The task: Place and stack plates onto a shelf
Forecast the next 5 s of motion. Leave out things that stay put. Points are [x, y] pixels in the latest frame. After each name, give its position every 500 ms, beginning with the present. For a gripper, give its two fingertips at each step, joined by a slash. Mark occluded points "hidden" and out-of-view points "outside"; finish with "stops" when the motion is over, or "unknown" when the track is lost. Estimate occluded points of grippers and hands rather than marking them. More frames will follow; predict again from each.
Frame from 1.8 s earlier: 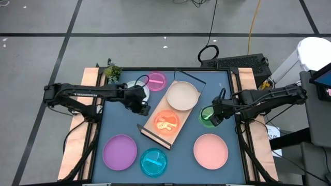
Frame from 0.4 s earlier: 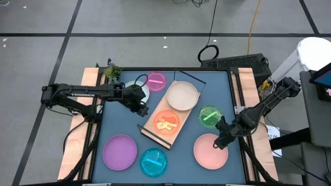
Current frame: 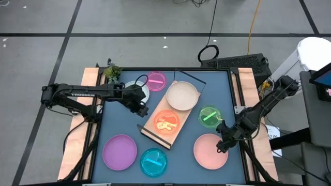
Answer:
pink plate: [210, 151] [210, 151] [212, 151] [208, 153] [201, 149] [196, 137] [193, 118] [188, 107] [184, 96] [181, 90] [181, 90]
robot's left gripper: [146, 113]/[148, 114] [147, 114]/[148, 114] [147, 115]/[149, 116] [148, 114]/[149, 115] [148, 113]/[149, 114] [151, 108]/[152, 109] [151, 106]/[152, 107] [151, 106]/[153, 107] [151, 106]/[153, 107] [151, 106]/[152, 107] [151, 103]/[152, 104]
robot's right gripper: [220, 149]/[224, 144] [220, 146]/[225, 141] [221, 144]/[225, 141] [220, 146]/[220, 146] [215, 146]/[215, 146] [211, 137]/[211, 137] [208, 118]/[208, 118] [200, 102]/[200, 102] [191, 97]/[191, 97] stops

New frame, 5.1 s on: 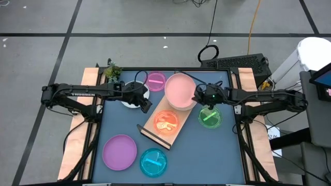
pink plate: [180, 90] [183, 92] [183, 93] [183, 94] [183, 95] stops
robot's left gripper: [151, 103]/[152, 104] [151, 103]/[152, 104] [151, 103]/[152, 104] [150, 103]/[152, 104] [151, 104]/[152, 106] [150, 111]/[152, 112] [150, 111]/[151, 113] [149, 117]/[151, 119] [148, 119]/[149, 120] [140, 117]/[141, 118] [137, 114]/[138, 115]
robot's right gripper: [192, 99]/[192, 99] [195, 100]/[195, 100] [196, 100]/[196, 100] [196, 100]/[196, 100] [195, 100]/[197, 101] [194, 99]/[196, 100] [182, 88]/[182, 88] [178, 95]/[178, 95] [178, 99]/[178, 99] [179, 100]/[179, 100] [179, 103]/[179, 103]

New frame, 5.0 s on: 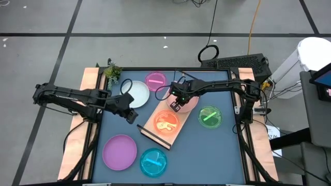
robot's left gripper: [137, 114]/[138, 115] [132, 115]/[134, 117] [125, 123]/[127, 125] [121, 131]/[123, 132] [119, 130]/[124, 135] [120, 128]/[125, 132] [120, 128]/[124, 133] [120, 130]/[124, 135] [122, 136]/[125, 141] [133, 140]/[135, 145] [140, 153]/[141, 159]
robot's right gripper: [179, 103]/[179, 103] [180, 100]/[180, 100] [194, 97]/[194, 97] [192, 104]/[192, 104] [196, 99]/[196, 99] [197, 96]/[197, 96] [195, 96]/[195, 96] [194, 94]/[194, 94] [191, 98]/[191, 98] [187, 104]/[187, 104] [188, 115]/[188, 115]

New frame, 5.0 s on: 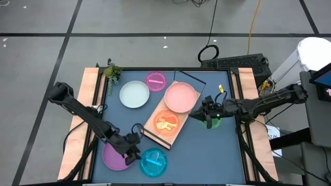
translucent green plate: [210, 117] [210, 117] [210, 117] [210, 117] [210, 117] [210, 117] [207, 120] [199, 126] [194, 128] [194, 117] [187, 106]
robot's left gripper: [140, 153]/[141, 159] [143, 156]/[145, 162] [144, 158]/[146, 164] [144, 157]/[146, 163] [140, 154]/[142, 160] [139, 148]/[141, 155] [140, 147]/[142, 153] [143, 148]/[145, 154] [146, 138]/[148, 140] [155, 119]/[158, 119] [159, 100]/[162, 101]
robot's right gripper: [188, 115]/[188, 115] [202, 125]/[202, 125] [207, 127]/[208, 128] [207, 127]/[210, 129] [214, 126]/[218, 128] [216, 124]/[219, 125] [217, 124]/[217, 124] [210, 126]/[210, 126] [204, 127]/[204, 127] [207, 118]/[207, 118] [200, 106]/[200, 106]

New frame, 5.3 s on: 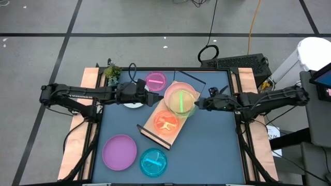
translucent green plate: [182, 102] [177, 102] [173, 102] [173, 101] [173, 101] [173, 102] [171, 106] [168, 110] [165, 113] [163, 117] [162, 119]
robot's left gripper: [159, 94]/[164, 97] [158, 99]/[164, 101] [158, 99]/[163, 100] [161, 99]/[163, 100] [161, 99]/[161, 99] [161, 99]/[161, 99] [159, 104]/[160, 104] [157, 105]/[157, 105] [154, 107]/[155, 108] [153, 111]/[154, 111] [152, 112]/[153, 113]
robot's right gripper: [195, 103]/[195, 103] [186, 103]/[186, 103] [185, 101]/[185, 101] [185, 100]/[185, 100] [184, 100]/[184, 100] [179, 100]/[184, 101] [180, 102]/[186, 103] [190, 101]/[195, 101] [194, 98]/[197, 98] [191, 95]/[195, 96] [191, 95]/[195, 95]

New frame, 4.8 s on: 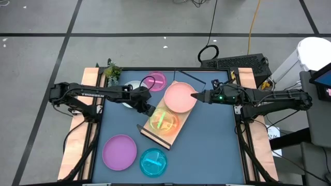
robot's left gripper: [152, 113]/[153, 113] [152, 112]/[153, 112] [152, 116]/[153, 116] [153, 114]/[154, 114] [154, 115]/[155, 115] [154, 113]/[155, 113] [142, 106]/[144, 106] [129, 103]/[134, 102] [123, 96]/[131, 97] [122, 100]/[130, 99] [120, 102]/[127, 100]
robot's right gripper: [191, 95]/[195, 95] [191, 95]/[195, 95] [191, 95]/[195, 95] [191, 96]/[195, 94] [191, 96]/[195, 94] [191, 97]/[195, 95] [191, 103]/[194, 101] [192, 108]/[194, 105] [192, 106]/[194, 104] stops

